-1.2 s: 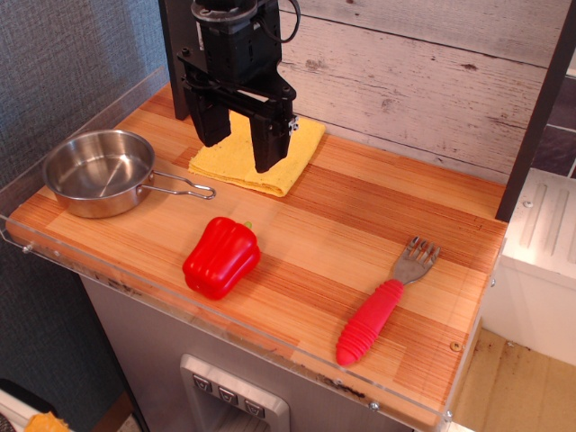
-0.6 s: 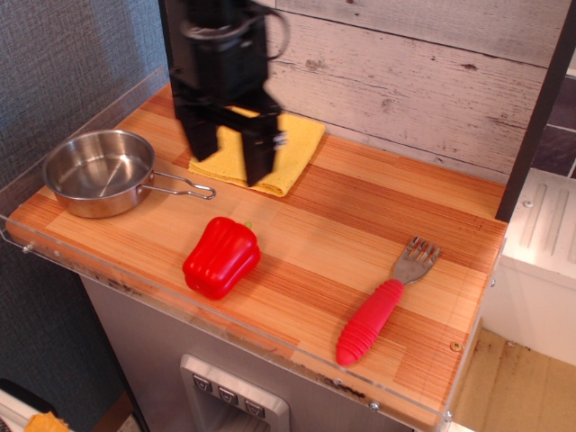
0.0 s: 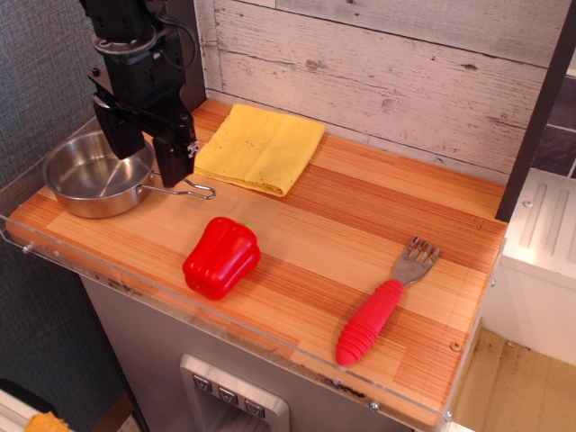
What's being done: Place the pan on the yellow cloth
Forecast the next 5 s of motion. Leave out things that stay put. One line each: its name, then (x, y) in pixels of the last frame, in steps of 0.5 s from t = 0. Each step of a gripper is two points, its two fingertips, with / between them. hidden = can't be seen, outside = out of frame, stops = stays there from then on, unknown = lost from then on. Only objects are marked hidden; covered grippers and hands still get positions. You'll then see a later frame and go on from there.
small steel pan: (104, 175) (104, 175) (104, 175) (104, 175) (104, 175) (114, 174) (131, 157) (166, 117) (220, 94) (231, 112) (246, 116)
black robot gripper: (128, 155)/(174, 184) (104, 162)/(143, 191) (97, 175)/(133, 205) (91, 188)/(126, 219) (101, 200)/(116, 216) (109, 192)/(121, 208) (120, 168)/(130, 184) (151, 122)/(161, 138) (219, 97)/(229, 113) (231, 117)/(243, 133) (246, 122)/(258, 137)

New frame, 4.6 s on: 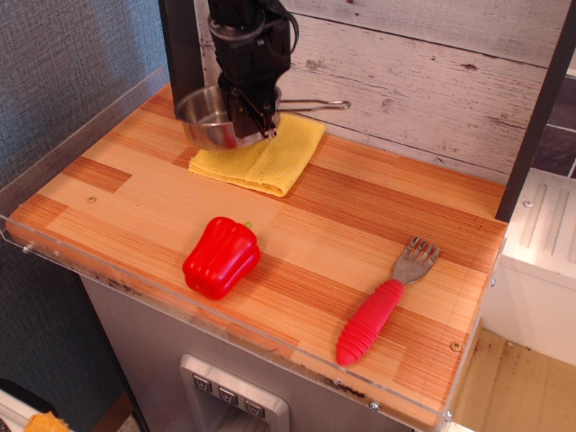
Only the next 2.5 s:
small steel pan: (233, 115) (249, 117) (255, 131) (256, 139) stops
black robot gripper: (234, 121)/(246, 137) (249, 122)/(261, 138) (254, 128)/(270, 144) (241, 104)/(272, 131) (191, 108)/(233, 137) (146, 121)/(194, 149)

